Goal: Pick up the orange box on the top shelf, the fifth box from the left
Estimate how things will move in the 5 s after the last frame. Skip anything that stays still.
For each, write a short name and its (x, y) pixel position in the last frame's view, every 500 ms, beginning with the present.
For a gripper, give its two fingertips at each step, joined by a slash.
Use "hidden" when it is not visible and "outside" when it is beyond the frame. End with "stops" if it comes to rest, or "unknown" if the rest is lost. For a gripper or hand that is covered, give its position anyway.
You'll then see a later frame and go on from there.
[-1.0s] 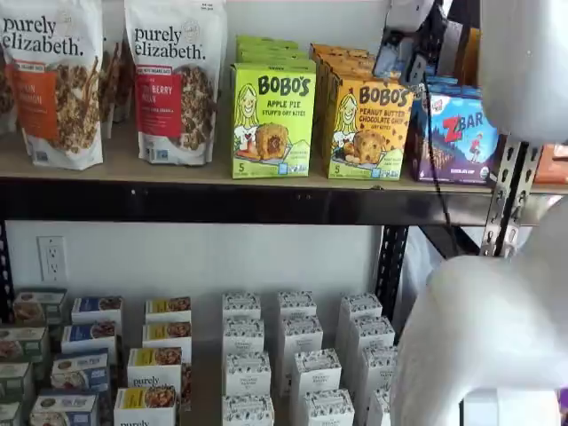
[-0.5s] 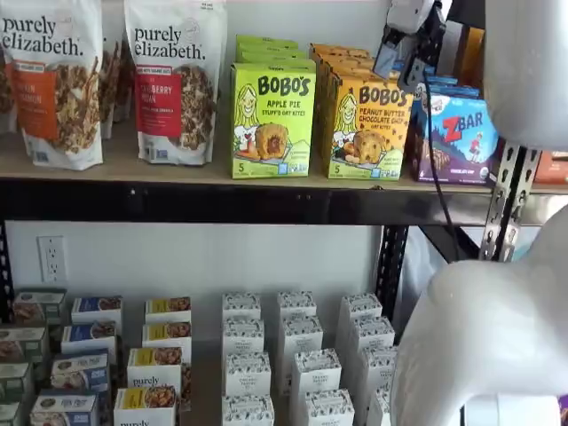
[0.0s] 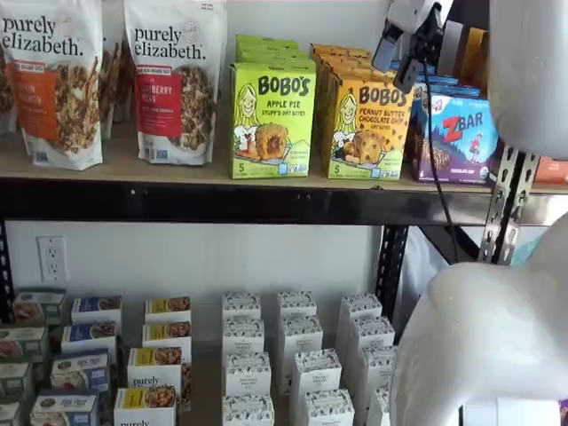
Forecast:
robot gripper: (379, 68)/(401, 91) (378, 58)/(399, 82) (375, 58)/(394, 80) (372, 58)/(390, 78) (368, 65)/(386, 84) (365, 73)/(383, 96) (362, 79)/(377, 107) (359, 83)/(372, 114) (356, 86)/(368, 117) stops

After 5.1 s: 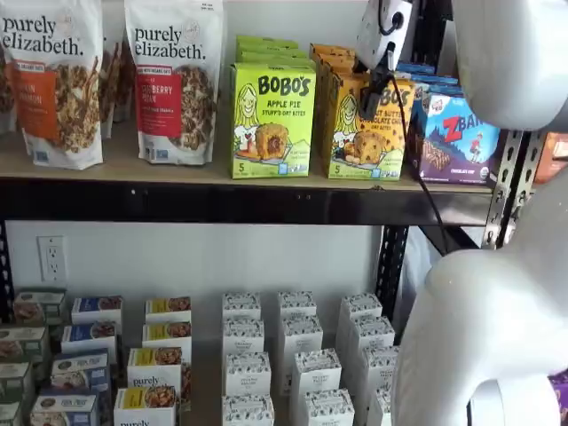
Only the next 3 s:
orange Bobo's peanut butter chocolate chip box: (368, 127) (368, 127) (369, 127) (369, 127) (369, 126) (375, 122) (381, 114)
robot gripper: (356, 86)/(367, 118) (355, 87)/(365, 118) (356, 92)/(363, 119) (357, 94)/(361, 118) (358, 94)/(361, 116) (360, 90)/(365, 110) (368, 82)/(373, 102)

